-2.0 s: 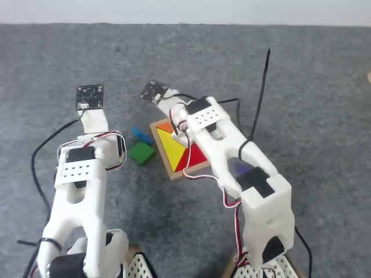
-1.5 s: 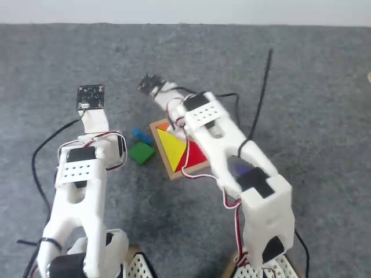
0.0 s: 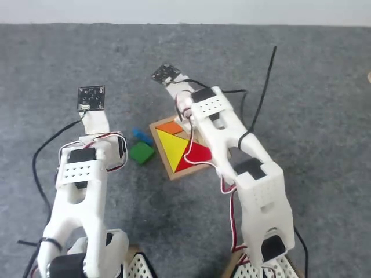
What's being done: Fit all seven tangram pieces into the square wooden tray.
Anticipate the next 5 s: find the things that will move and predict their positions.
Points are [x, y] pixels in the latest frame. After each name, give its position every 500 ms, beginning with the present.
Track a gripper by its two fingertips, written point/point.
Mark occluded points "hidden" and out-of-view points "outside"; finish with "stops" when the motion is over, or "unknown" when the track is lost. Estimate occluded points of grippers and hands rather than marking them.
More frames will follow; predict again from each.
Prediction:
square wooden tray: [190, 142] [190, 143] [192, 144] [202, 145] [203, 145] [202, 142] [201, 138] [201, 135] stops
large yellow triangle: [174, 147] [173, 148] [175, 148] [184, 147] [185, 147] [184, 142] [184, 138] [183, 135] stops
large red triangle: [195, 156] [195, 157] [196, 158] [204, 160] [205, 160] [203, 156] [202, 153] [201, 150] stops
orange parallelogram: [174, 126] [174, 128] [178, 130] [193, 129] [193, 128] [194, 123] [195, 118] [196, 115] stops
small tan triangle: hidden hidden [215, 146] [224, 152] hidden hidden hidden [220, 144] [220, 143] [220, 143] hidden
right gripper: [189, 125]/[194, 122] [196, 126]/[201, 123] [206, 129]/[211, 125] [226, 138]/[231, 135] [199, 135]/[204, 131] [200, 130]/[204, 127] [200, 126]/[205, 122] [200, 122]/[205, 119] [200, 122]/[204, 119] stops

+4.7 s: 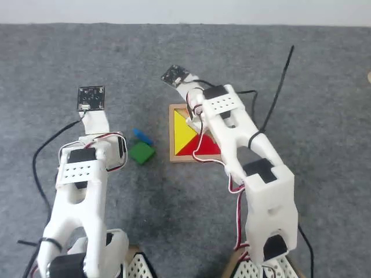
orange parallelogram: [195, 113] [195, 114] [194, 115] [191, 117] [187, 118] [188, 115] hidden hidden hidden hidden [192, 114]
right gripper: [198, 123]/[203, 119] [197, 123]/[201, 119] [196, 121]/[201, 118] [196, 120]/[201, 116] [197, 117]/[202, 114] [191, 105]/[196, 102] [185, 118]/[190, 114] [186, 122]/[191, 118] [193, 118]/[197, 114] [199, 114]/[204, 111] [203, 112]/[208, 109]

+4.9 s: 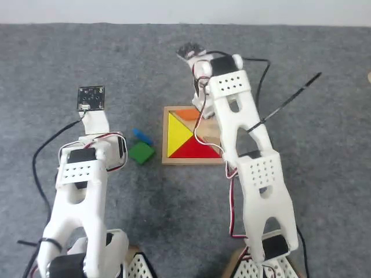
square wooden tray: [194, 135] [194, 135] [194, 135] [194, 135] [193, 133] [192, 131] [192, 131] [192, 131] [190, 128] [189, 128] [186, 126]
large yellow triangle: [177, 134] [177, 134] [177, 134] [176, 134] [176, 132] [174, 128] [174, 128] [174, 128] [173, 126] [171, 126] [168, 124]
large red triangle: [194, 150] [194, 150] [194, 150] [194, 150] [192, 148] [190, 146] [190, 146] [190, 146] [188, 143] [187, 143] [184, 140]
orange parallelogram: [192, 114] [191, 115] [191, 115] [188, 116] [187, 114] [189, 110] [189, 110] [189, 111] [185, 109] [184, 109] [180, 106]
small tan triangle: [213, 145] [213, 145] [213, 145] hidden hidden [210, 143] [210, 143] [210, 143] hidden hidden [204, 136]
right gripper: [204, 111]/[209, 108] [200, 117]/[204, 113] [196, 122]/[200, 119] [193, 122]/[197, 119] [193, 117]/[197, 114] [194, 117]/[199, 114] [193, 126]/[198, 122] [194, 125]/[199, 121] [189, 123]/[194, 120] [189, 116]/[193, 113] [186, 109]/[191, 106]

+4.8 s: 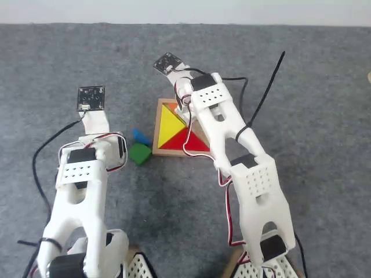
square wooden tray: [187, 128] [184, 122] stops
large red triangle: [185, 142] [183, 136] stops
orange parallelogram: [182, 109] [177, 101] [178, 91] [194, 81] hidden [191, 81] [191, 80] [191, 80] [192, 80] hidden hidden
small tan triangle: [205, 138] [202, 132] [201, 131] hidden [201, 131] stops
right gripper: [188, 114]/[192, 110] [183, 103]/[188, 99] [181, 94]/[190, 89] [158, 109]/[173, 97] [185, 98]/[198, 90] [204, 98]/[218, 91] [200, 93]/[214, 87] [193, 87]/[207, 83] [192, 89]/[206, 84] [189, 90]/[203, 85] [186, 91]/[199, 86]

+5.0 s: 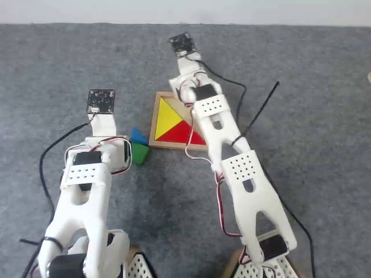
square wooden tray: [183, 121] [184, 123] [181, 140] [177, 148] [177, 148] [177, 148] [177, 148] [177, 148] [178, 148] [181, 147] [190, 143]
large yellow triangle: [166, 119] [166, 121] [164, 136] [161, 144] [161, 144] [161, 144] [161, 144] [161, 144] [162, 144] [164, 142] [174, 137]
large red triangle: [182, 135] [182, 138] [177, 155] [174, 163] [174, 163] [174, 163] [174, 163] [174, 163] [175, 163] [177, 162] [185, 157]
orange parallelogram: hidden hidden hidden [195, 133] [195, 133] [195, 133] [195, 134] [199, 131] [207, 130] [222, 131] [231, 131]
small tan triangle: [201, 131] [202, 134] [198, 153] [196, 160] [196, 160] [196, 160] [196, 160] [196, 160] [196, 160] [198, 160] [206, 157]
green square: [138, 153] [138, 153] [132, 159] stops
right gripper: [186, 91]/[199, 86] [195, 93]/[204, 90] [192, 107]/[201, 104] [185, 114]/[195, 110] [187, 113]/[197, 108] [196, 118]/[207, 113] [187, 136]/[199, 130] [190, 132]/[203, 126] [198, 128]/[211, 123] [214, 127]/[226, 123] [224, 125]/[236, 122]

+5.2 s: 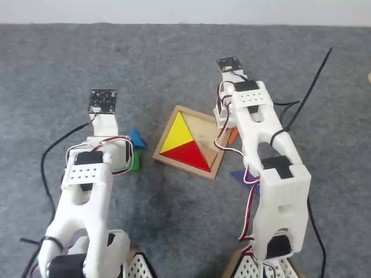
large yellow triangle: [177, 135] [177, 135] [177, 135] [177, 135] [177, 135] [176, 135] [172, 136] stops
orange parallelogram: [235, 131] [241, 130] [241, 130] [243, 132] [246, 134] [242, 135] [210, 133] hidden hidden hidden hidden
right gripper: [228, 125]/[240, 122] [238, 125]/[252, 123] [237, 123]/[251, 121] [237, 126]/[251, 124] [239, 129]/[252, 128] [235, 133]/[246, 130] [202, 135]/[212, 129] [187, 131]/[195, 122] [186, 127]/[193, 118] [187, 128]/[194, 119] [187, 130]/[194, 120]

